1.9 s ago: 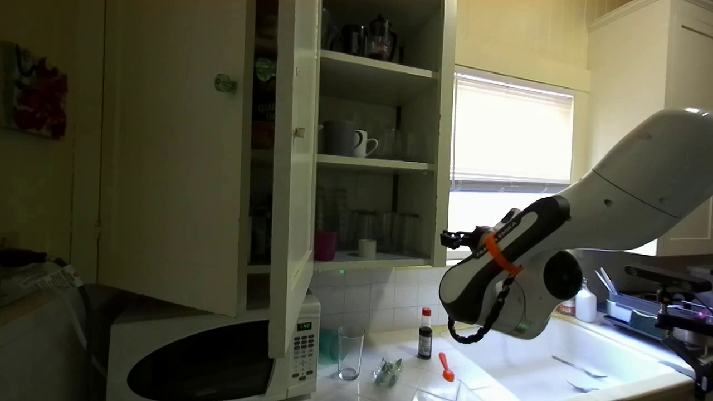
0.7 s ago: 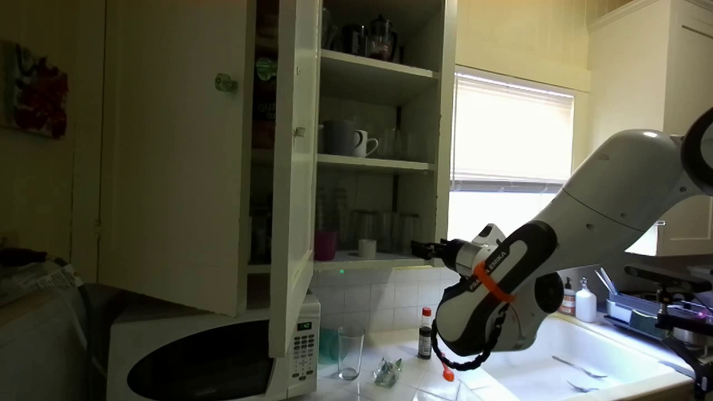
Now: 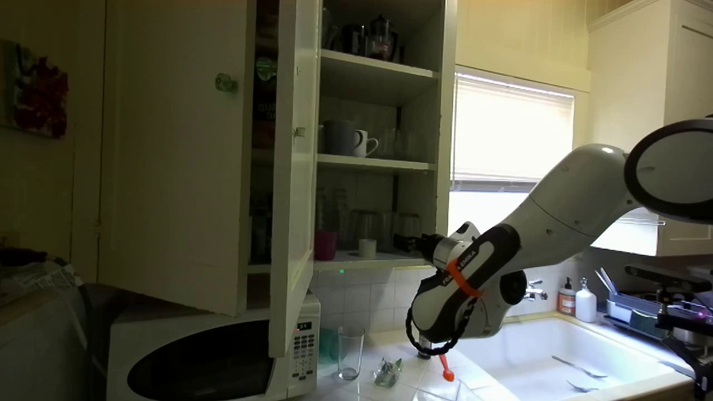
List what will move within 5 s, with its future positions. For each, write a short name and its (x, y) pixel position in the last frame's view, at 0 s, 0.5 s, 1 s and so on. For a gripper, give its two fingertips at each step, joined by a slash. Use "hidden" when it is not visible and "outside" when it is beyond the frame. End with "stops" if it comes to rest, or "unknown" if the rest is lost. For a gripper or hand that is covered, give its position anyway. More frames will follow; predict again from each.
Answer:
small white cup: (367, 248) (367, 248) (367, 248) (367, 248) (367, 248) (367, 248) (367, 248) (367, 248) (380, 249) (407, 251) (420, 277)
gripper: (420, 237)/(395, 238) (412, 241)/(387, 242) (406, 242)/(381, 242) (394, 244)/(370, 242) (385, 247)/(361, 246) (380, 246)/(356, 244) (373, 244)/(357, 243) (372, 244)/(357, 243) (383, 246)/(367, 247) (421, 238)/(402, 240) (439, 273)/(419, 275)

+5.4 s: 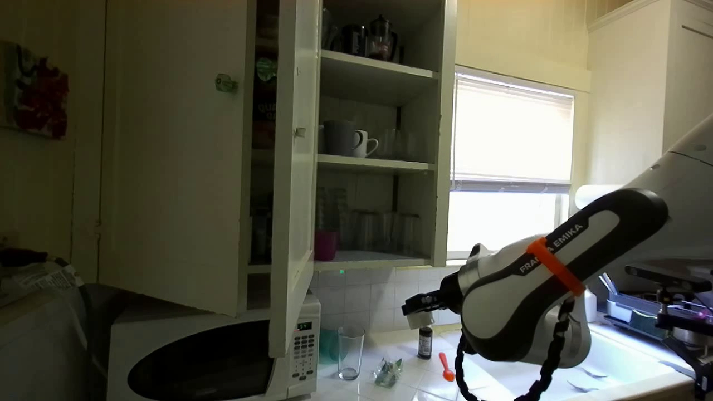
small white cup: (418, 314) (431, 357) (470, 397) (468, 399) hidden hidden hidden hidden hidden hidden hidden
gripper: (423, 308)/(404, 311) (425, 361)/(408, 365) outside outside outside outside outside outside outside outside outside

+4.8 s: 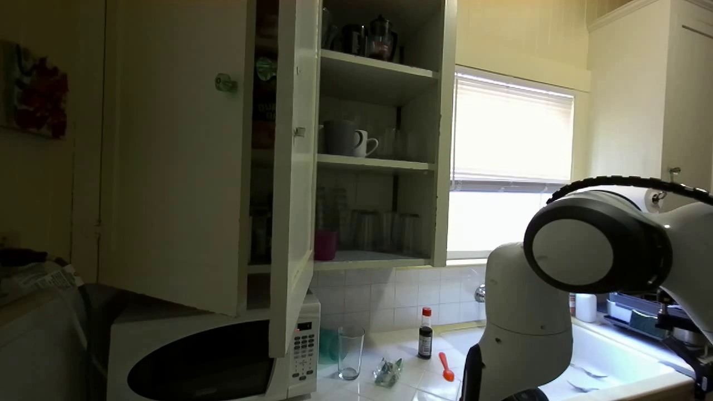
gripper: outside outside outside outside outside outside outside outside (539, 394)/(501, 391) (545, 372)/(507, 368) (528, 341)/(495, 338)

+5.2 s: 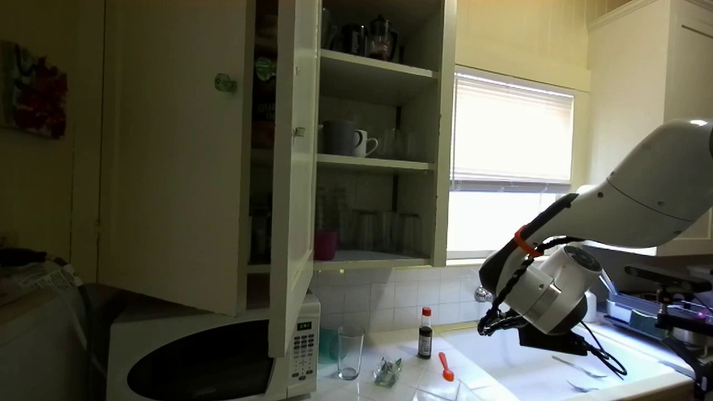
gripper: (520, 339)/(489, 334) (519, 353)/(488, 347) (517, 351)/(487, 347) (477, 323)/(450, 315) (467, 342)/(442, 332) (465, 356)/(440, 348) (467, 356)/(442, 353) (466, 355)/(440, 354) (465, 356)/(439, 357) (459, 357)/(434, 358) (457, 365)/(433, 365)

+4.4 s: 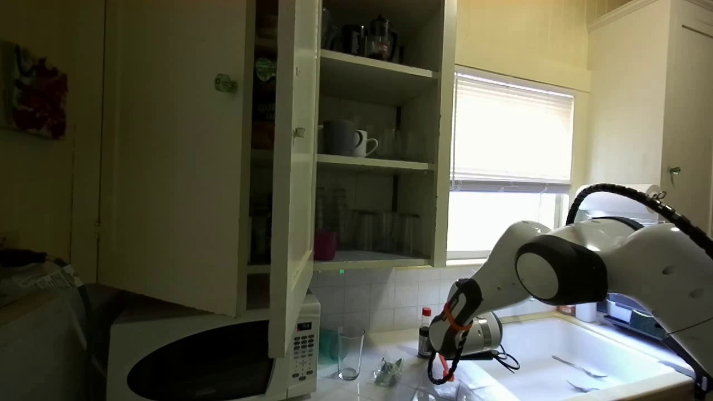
orange plastic spoon: (446, 368) (443, 367) (441, 367) (446, 365) (457, 363) (450, 365) (433, 369) (443, 375) (459, 375) hidden hidden
gripper: (460, 356)/(435, 356) (457, 364)/(432, 364) (448, 364)/(434, 365) (443, 364)/(439, 364) (458, 362)/(454, 362) (454, 363)/(449, 362) (424, 361)/(419, 360) (451, 376)/(447, 375) (458, 379)/(454, 378) outside outside

